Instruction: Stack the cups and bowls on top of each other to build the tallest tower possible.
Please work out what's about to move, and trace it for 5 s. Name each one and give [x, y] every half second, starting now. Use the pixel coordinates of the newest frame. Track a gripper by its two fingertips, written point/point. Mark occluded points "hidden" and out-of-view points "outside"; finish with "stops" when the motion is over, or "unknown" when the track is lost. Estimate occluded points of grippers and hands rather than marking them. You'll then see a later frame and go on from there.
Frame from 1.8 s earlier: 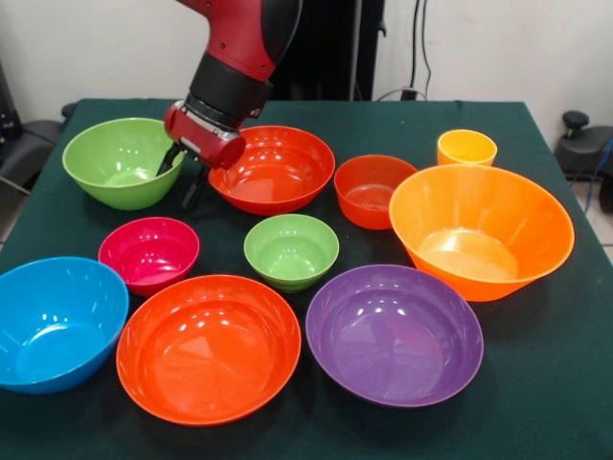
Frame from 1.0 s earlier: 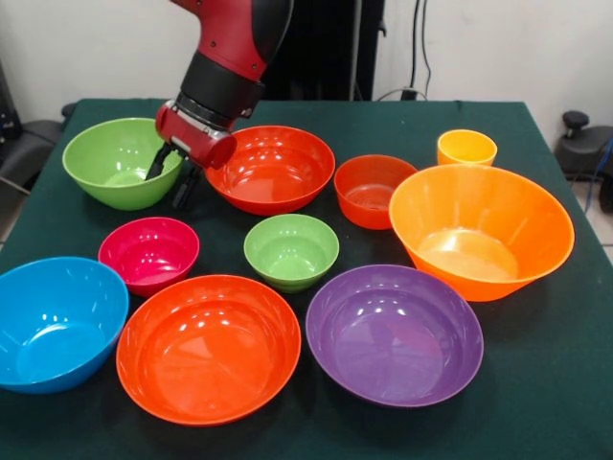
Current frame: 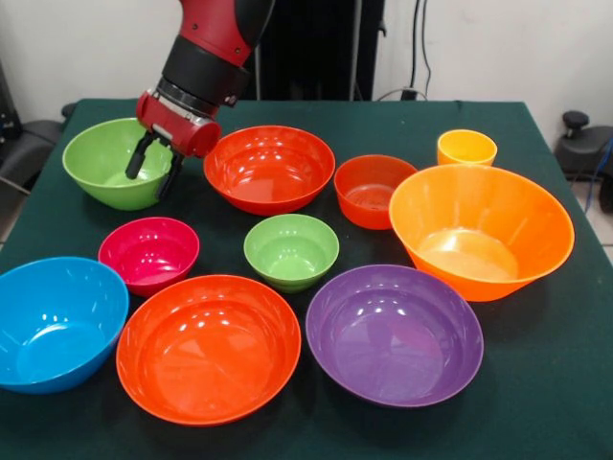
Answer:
large green bowl: [125, 163] [125, 163] [125, 163] [120, 161] [105, 165] [100, 167] [101, 143] [94, 102] [99, 89] [128, 84] [150, 79]
gripper: [159, 198]/[138, 183] [159, 198]/[138, 183] [159, 198]/[138, 183] [158, 197]/[139, 184] [147, 189]/[147, 189] [147, 189]/[147, 189] [140, 163]/[140, 163] [114, 104]/[114, 104] [114, 92]/[114, 92] [149, 85]/[149, 85] [169, 80]/[169, 80]

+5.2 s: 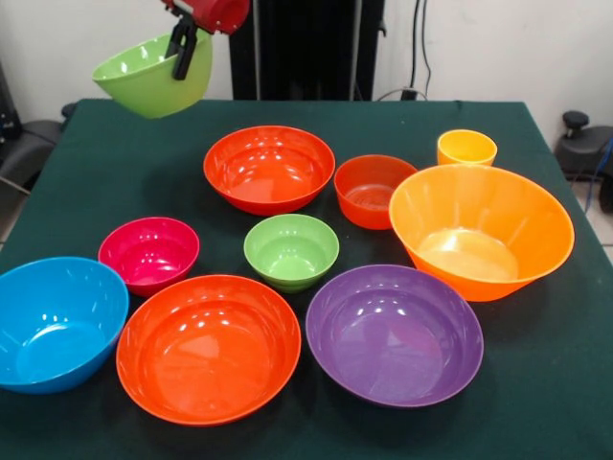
large green bowl: [156, 77] [182, 80] [218, 84] [249, 86] [245, 91] [240, 102] [245, 112] [254, 119] [254, 126] [251, 131] [249, 133]
gripper: [176, 78]/[176, 78] [201, 80]/[201, 80] [246, 84]/[246, 84] [274, 91]/[274, 91] [264, 102]/[264, 102] [254, 115]/[254, 115] [263, 125]/[263, 125] [276, 130]/[276, 130] [273, 139]/[273, 139] [268, 146]/[268, 146] [267, 148]/[267, 148]

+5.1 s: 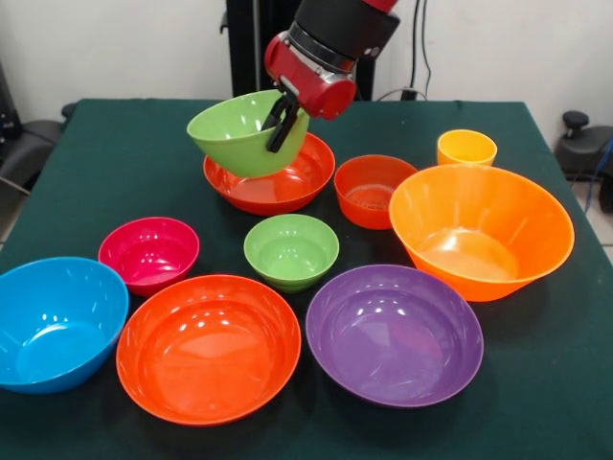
large green bowl: [249, 133] [249, 133] [244, 130] [255, 141] [270, 154] stops
gripper: [267, 148]/[267, 148] [267, 148]/[267, 148] [262, 146]/[262, 146] [269, 155]/[250, 133] [265, 153]/[246, 131] [261, 148]/[242, 126] [270, 132]/[250, 111] [290, 82]/[270, 62] [317, 58]/[296, 38] [326, 71]/[305, 51] [360, 90]/[337, 71]

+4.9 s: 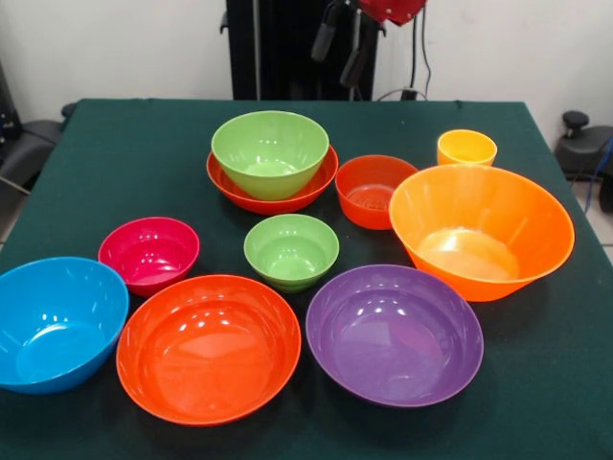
gripper: [342, 83]/[320, 63] [388, 101]/[363, 82] [401, 119]/[378, 98] [404, 138]/[381, 116] [432, 151]/[409, 127] [448, 159]/[425, 135] [443, 171]/[419, 146] [435, 186]/[413, 159] [428, 208]/[407, 181] [420, 227]/[399, 200] [417, 232]/[395, 206]

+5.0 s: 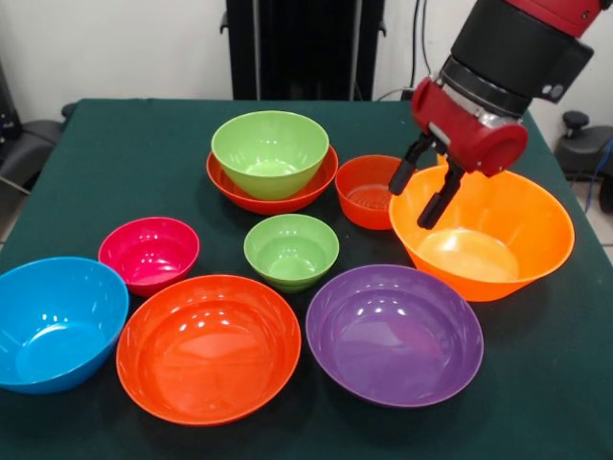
gripper: [417, 226]/[395, 200] [412, 168]/[393, 146] [392, 134]/[372, 114] [416, 140]/[393, 120] [429, 148]/[404, 128] [430, 161]/[403, 142] [442, 188]/[414, 169] [441, 203]/[414, 183] [434, 212]/[407, 192] [417, 209]/[391, 190] [408, 205]/[383, 187]

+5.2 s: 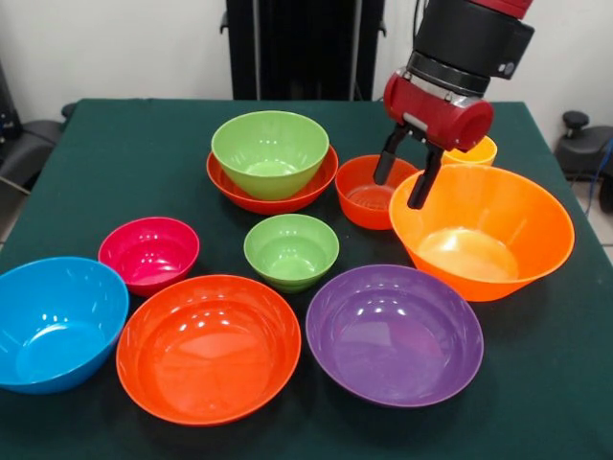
gripper: [408, 205]/[383, 187] [407, 207]/[381, 189] [398, 223]/[372, 205] [390, 229]/[365, 211] [397, 228]/[370, 210] [427, 218]/[399, 202] [437, 208]/[408, 192] [422, 198]/[395, 183] [418, 196]/[391, 180] [414, 203]/[389, 187] [408, 226]/[383, 211]

